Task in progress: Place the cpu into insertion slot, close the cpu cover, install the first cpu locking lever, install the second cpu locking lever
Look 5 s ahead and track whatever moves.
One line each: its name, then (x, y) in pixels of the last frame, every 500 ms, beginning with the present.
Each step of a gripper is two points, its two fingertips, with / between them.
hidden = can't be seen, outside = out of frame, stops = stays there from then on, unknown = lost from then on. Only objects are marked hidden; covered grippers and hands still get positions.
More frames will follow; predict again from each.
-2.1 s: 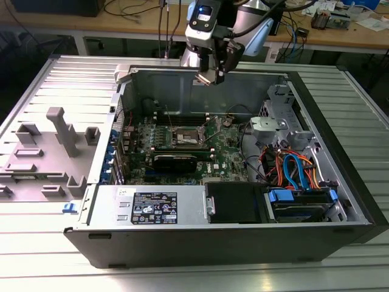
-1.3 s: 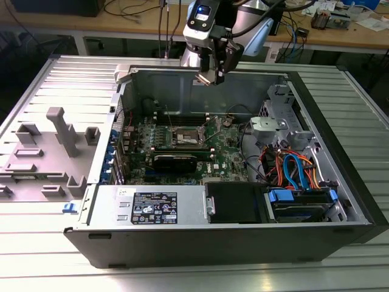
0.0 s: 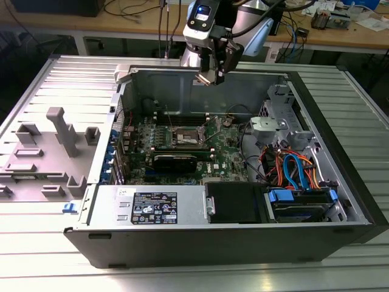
silver square CPU: (207, 77) (207, 79) (207, 81) (207, 83) (207, 85) (207, 85) (207, 85) (207, 86) (207, 88) stops
gripper: (218, 82)/(205, 72) (218, 83)/(206, 73) (217, 85)/(206, 74) (217, 88)/(206, 78) (216, 91)/(207, 80) (216, 92)/(207, 80) (216, 92)/(207, 80) (216, 92)/(207, 80) (216, 93)/(208, 81) (215, 95)/(208, 84) (214, 99)/(207, 87)

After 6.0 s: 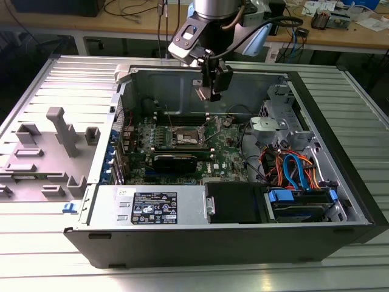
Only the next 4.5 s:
gripper: (214, 100)/(207, 88) (213, 101)/(208, 89) (213, 101)/(208, 89) (213, 102)/(208, 89) (213, 102)/(208, 89) (212, 102)/(207, 90) (212, 104)/(208, 92) (211, 106)/(209, 93) (207, 106)/(205, 94) (207, 106)/(205, 94)

